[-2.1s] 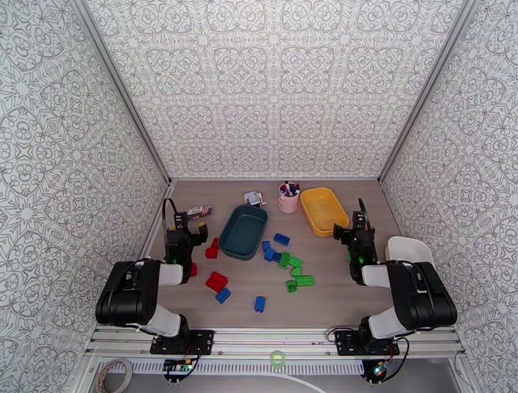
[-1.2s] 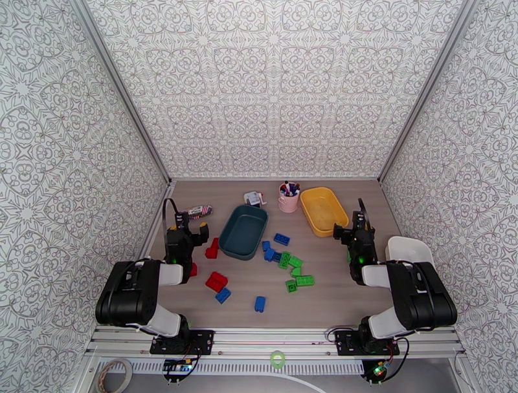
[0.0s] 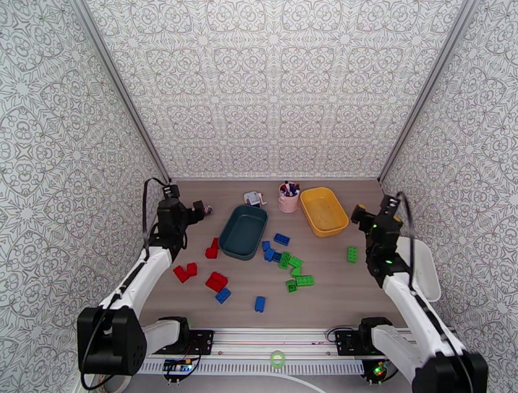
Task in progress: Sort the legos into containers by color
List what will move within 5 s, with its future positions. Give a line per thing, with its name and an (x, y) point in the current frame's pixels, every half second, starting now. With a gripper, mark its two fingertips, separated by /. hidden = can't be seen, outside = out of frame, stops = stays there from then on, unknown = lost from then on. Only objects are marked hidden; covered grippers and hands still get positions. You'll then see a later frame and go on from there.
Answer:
green lego brick: (352, 254) (352, 254) (352, 254) (352, 254) (352, 254) (352, 252) (371, 245) (389, 252) (399, 269) (401, 273) (386, 269)
white plastic bin: (413, 268) (413, 268) (413, 268) (413, 268) (413, 268) (413, 268) (413, 268) (413, 268) (413, 268) (410, 267) (396, 263)
left gripper: (166, 207)/(198, 204) (173, 209)/(205, 209) (196, 211)/(225, 215) (229, 213)/(253, 223) (255, 215)/(277, 228) (270, 215)/(292, 229) (292, 211)/(309, 233) (319, 211)/(332, 242) (343, 216)/(355, 253) (333, 216)/(344, 248) (320, 213)/(332, 241)
right gripper: (360, 207)/(398, 219) (348, 228)/(380, 240) (343, 239)/(371, 252) (343, 245)/(367, 258) (343, 249)/(363, 260) (345, 247)/(360, 256) (365, 241)/(377, 249) (382, 243)/(397, 252) (391, 252)/(409, 263) (387, 254)/(407, 265) (376, 251)/(394, 265)

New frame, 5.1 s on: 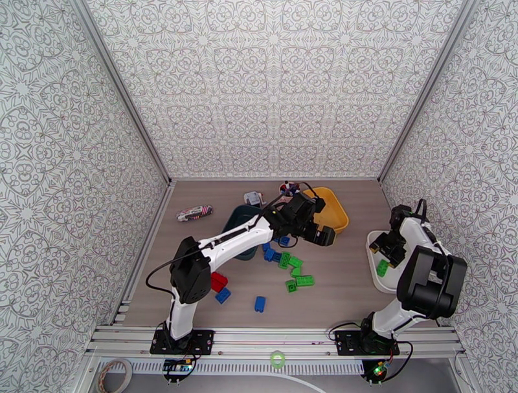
long green lego brick: (304, 281) (304, 281) (304, 281) (304, 281) (304, 281) (304, 281) (306, 268) (304, 263) (305, 263) (307, 264) (309, 265)
green studded lego brick: (295, 262) (295, 262) (295, 262) hidden (295, 262) (295, 262) (295, 255) hidden hidden (298, 250) (298, 250)
green curved lego brick: (296, 272) (296, 272) (296, 272) (296, 272) (296, 272) (296, 272) (293, 262) (290, 255) (290, 252) stops
left gripper: (317, 213)/(330, 239) (289, 216)/(306, 236) (253, 222)/(273, 235) (242, 237)/(264, 251) (244, 239)/(267, 254) (246, 236)/(268, 251) (247, 235)/(269, 251) (250, 235)/(271, 251) stops
right gripper: (373, 250)/(392, 265) (349, 247)/(371, 259) (315, 250)/(340, 256) (297, 274)/(323, 275) (305, 294)/(332, 294) (300, 289)/(327, 289) (299, 270)/(323, 271) (293, 264)/(318, 262) (294, 261)/(318, 260) (296, 260)/(320, 262) (299, 261)/(321, 266)

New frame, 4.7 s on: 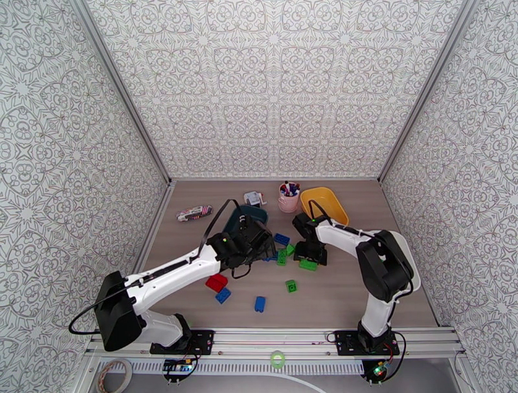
long green lego brick: (308, 264) (310, 266) (319, 252) (367, 247) (393, 259) (396, 269) (395, 271) hidden hidden hidden hidden
small green lego brick: (291, 285) (291, 285) (291, 285) (291, 285) (291, 285) (291, 285) (291, 285) (291, 285) (291, 286) (292, 287) (300, 272)
left gripper: (251, 235)/(273, 251) (253, 237)/(275, 254) (274, 229)/(293, 247) (322, 214)/(338, 241) (348, 211)/(362, 243) (325, 214)/(340, 241) (278, 216)/(298, 231) (248, 236)/(270, 250) (235, 248)/(257, 262) (234, 250)/(257, 264) (251, 243)/(272, 260)
right gripper: (297, 260)/(321, 264) (300, 262)/(321, 268) (310, 249)/(329, 256) (360, 240)/(378, 252) (382, 240)/(402, 258) (363, 241)/(387, 257) (329, 237)/(355, 247) (297, 271)/(322, 272) (284, 288)/(306, 285) (285, 289)/(301, 286) (294, 272)/(308, 272)

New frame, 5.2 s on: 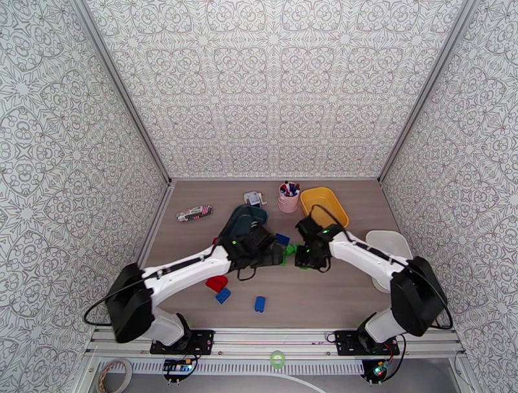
small green lego brick: (303, 264) (342, 264) (381, 264) (385, 278) (384, 282) (384, 282) hidden (384, 282) stops
left gripper: (259, 240)/(280, 258) (301, 231)/(317, 258) (343, 223)/(354, 258) (337, 223)/(347, 256) (301, 219)/(317, 244) (263, 225)/(283, 241) (242, 235)/(264, 249) (237, 238)/(260, 251) (237, 238)/(260, 251) (237, 238)/(260, 252) (242, 236)/(263, 251)
right gripper: (299, 264)/(312, 265) (337, 258)/(353, 267) (376, 253)/(394, 269) (380, 245)/(400, 265) (347, 242)/(369, 258) (308, 250)/(331, 257) (278, 253)/(299, 255) (275, 255)/(294, 256) (275, 258)/(292, 259) (275, 261)/(291, 261) (280, 257)/(293, 257)

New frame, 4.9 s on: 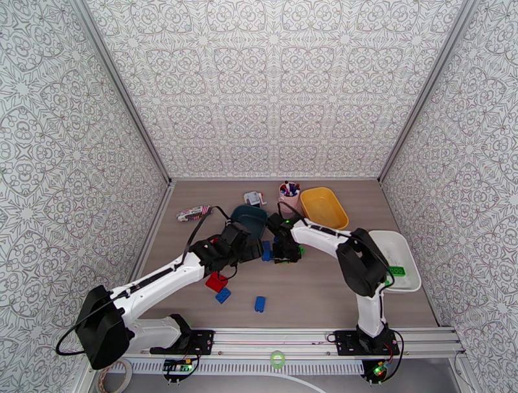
green rectangular lego brick: (283, 256) (298, 246) hidden (389, 253) hidden hidden hidden (390, 256) (390, 256) (390, 256) hidden
left gripper: (239, 238)/(261, 252) (253, 230)/(274, 247) (311, 219)/(326, 244) (348, 224)/(359, 259) (311, 223)/(326, 249) (275, 222)/(293, 240) (249, 224)/(271, 236) (244, 227)/(267, 239) (245, 226)/(268, 238) (248, 224)/(271, 236) (257, 222)/(279, 237)
right gripper: (277, 260)/(291, 260) (291, 247)/(305, 248) (346, 239)/(361, 249) (378, 249)/(393, 261) (350, 250)/(368, 257) (321, 251)/(343, 254) (301, 253)/(324, 253) (296, 254)/(315, 252) (294, 250)/(309, 247) stops

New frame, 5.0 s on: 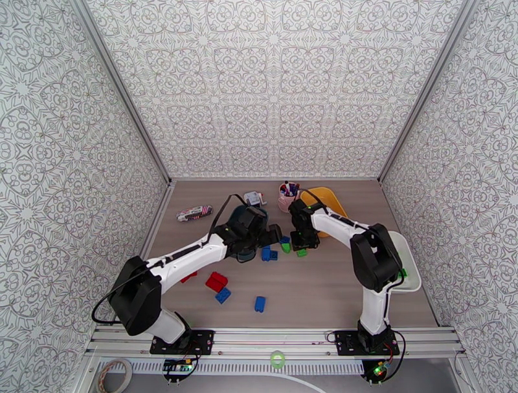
green studded lego brick: (301, 251) (304, 257) (305, 250) (351, 239) (379, 249) (389, 261) (390, 265) (391, 265) (392, 265) (392, 265) hidden
green curved lego brick: (286, 247) (286, 247) (286, 247) (286, 247) hidden (286, 247) (286, 247) (286, 247) (286, 248) (292, 246) (306, 239)
left gripper: (257, 222)/(279, 237) (259, 223)/(281, 238) (262, 223)/(283, 239) (311, 217)/(326, 242) (332, 228)/(340, 260) (317, 221)/(328, 251) (265, 218)/(286, 233) (245, 226)/(268, 239) (240, 228)/(263, 240) (251, 223)/(273, 236) (273, 221)/(293, 237)
right gripper: (295, 249)/(310, 247) (297, 257)/(312, 255) (299, 249)/(313, 248) (346, 234)/(359, 243) (373, 243)/(386, 254) (380, 244)/(400, 262) (326, 237)/(349, 246) (286, 240)/(309, 242) (279, 245)/(298, 245) (287, 244)/(299, 244) (301, 237)/(313, 239)

